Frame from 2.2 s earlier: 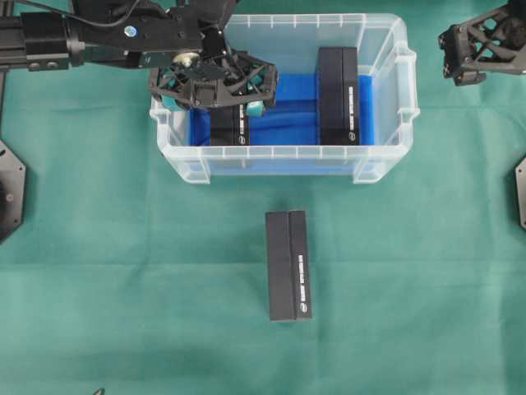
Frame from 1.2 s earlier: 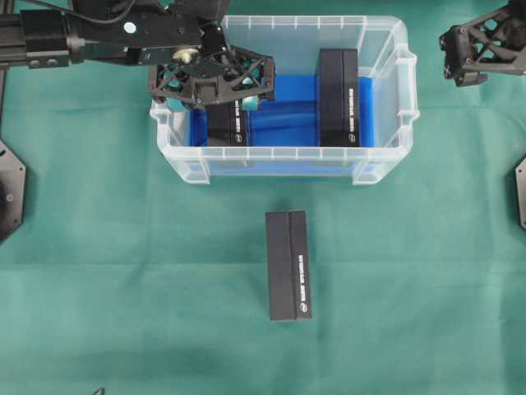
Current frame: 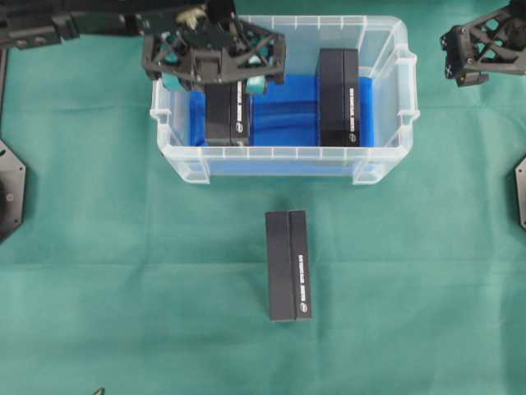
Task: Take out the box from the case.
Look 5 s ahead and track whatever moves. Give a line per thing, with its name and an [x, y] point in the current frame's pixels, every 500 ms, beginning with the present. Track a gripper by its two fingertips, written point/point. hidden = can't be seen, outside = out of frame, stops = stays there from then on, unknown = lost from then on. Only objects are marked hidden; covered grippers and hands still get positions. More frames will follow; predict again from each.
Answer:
black box: [228, 95] [217, 77] [211, 69] [208, 67] [205, 76] [202, 104] [198, 131] [185, 201] [172, 255] [180, 258] [184, 260]
left gripper: [201, 89]/[253, 90] [183, 64]/[244, 65] [174, 53]/[240, 53] [172, 51]/[237, 52] [169, 62]/[235, 63] [166, 93]/[232, 95] [163, 125]/[228, 128] [150, 204]/[215, 210] [138, 260]/[203, 267] [148, 262]/[209, 269] [155, 263]/[211, 269]

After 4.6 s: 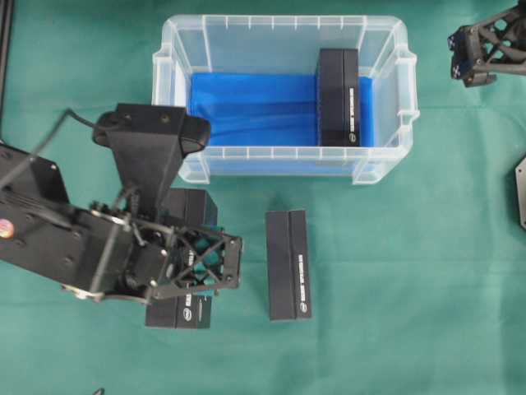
black box: [182, 258] [185, 260] [188, 262] [190, 262] stops
left gripper: [150, 263]/[210, 269] [156, 263]/[212, 269] [161, 263]/[214, 269] [162, 264]/[219, 271] [162, 265]/[224, 274] [160, 262]/[229, 272] [156, 259]/[231, 269] [148, 258]/[226, 268] [69, 264]/[145, 269] [43, 249]/[114, 254] [32, 191]/[100, 193]
right gripper: [457, 67]/[518, 66] [457, 68]/[518, 66] [457, 68]/[518, 67] [457, 68]/[518, 67] [458, 68]/[519, 67] [462, 69]/[521, 67] [465, 69]/[524, 68] [467, 70]/[524, 68] [467, 70]/[524, 68] [470, 71]/[524, 70] [475, 73]/[524, 71]

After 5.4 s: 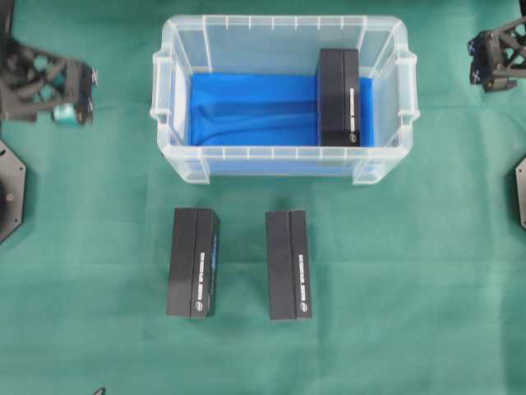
left gripper: [25, 101]/[87, 102] [20, 71]/[81, 72] [20, 71]/[81, 72] [25, 71]/[86, 72] stops
right gripper: [476, 73]/[524, 72] [477, 74]/[524, 72] [476, 74]/[524, 72] [466, 74]/[523, 72] [415, 72]/[480, 71] [340, 72]/[411, 71] [307, 72]/[379, 71] stops

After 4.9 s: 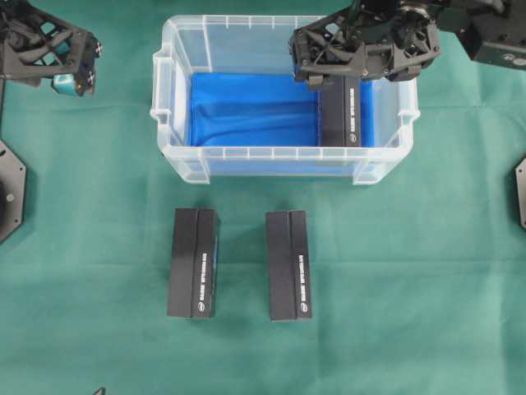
black box: [339, 100] [339, 100] [339, 100] [339, 100] [339, 100] [340, 100] [341, 100] [344, 98] [349, 86] [354, 74] [358, 66]
left gripper: [26, 72]/[88, 75] [26, 72]/[88, 75] [27, 74]/[89, 77] [27, 78]/[89, 82] stops
right gripper: [306, 72]/[377, 71] [311, 87]/[379, 86] [309, 95]/[374, 94] [303, 101]/[367, 100] [309, 99]/[366, 97] [314, 98]/[365, 96] [317, 98]/[365, 96] [319, 94]/[368, 92] [321, 78]/[375, 76] [325, 64]/[383, 62] [327, 56]/[387, 55]

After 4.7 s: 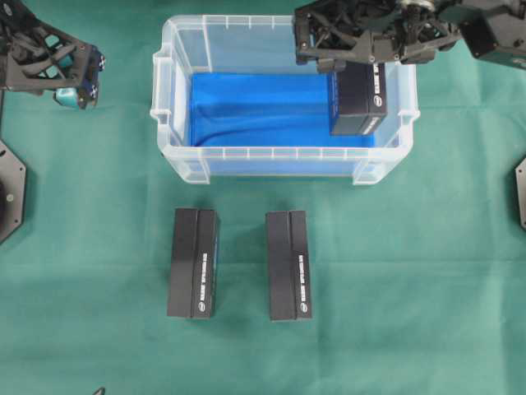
black box: [357, 70] [358, 64] [358, 64] [358, 64] [359, 68] [360, 72] [359, 132] [358, 200] [369, 245] [375, 254] [368, 258]
right gripper: [326, 59]/[385, 58] [327, 54]/[388, 53] [327, 54]/[388, 53] [327, 54]/[388, 53] [328, 58]/[389, 57] [328, 62]/[390, 61] [326, 132]/[390, 129] [324, 212]/[391, 208] [336, 260]/[403, 254] [342, 268]/[408, 262] [338, 270]/[397, 264]

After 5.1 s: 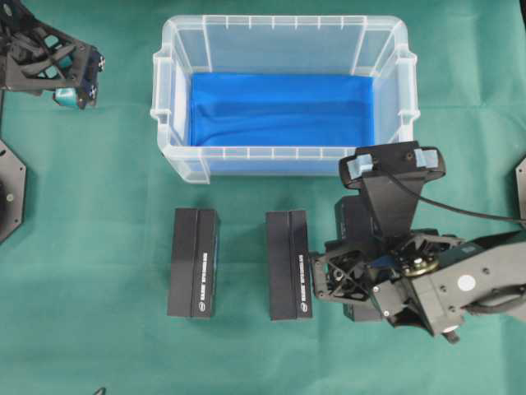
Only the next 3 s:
right gripper: [338, 271]/[395, 264] [335, 269]/[390, 263] [331, 267]/[384, 262] [333, 268]/[386, 263] [330, 268]/[390, 263] [330, 264]/[396, 259] [336, 259]/[409, 254]

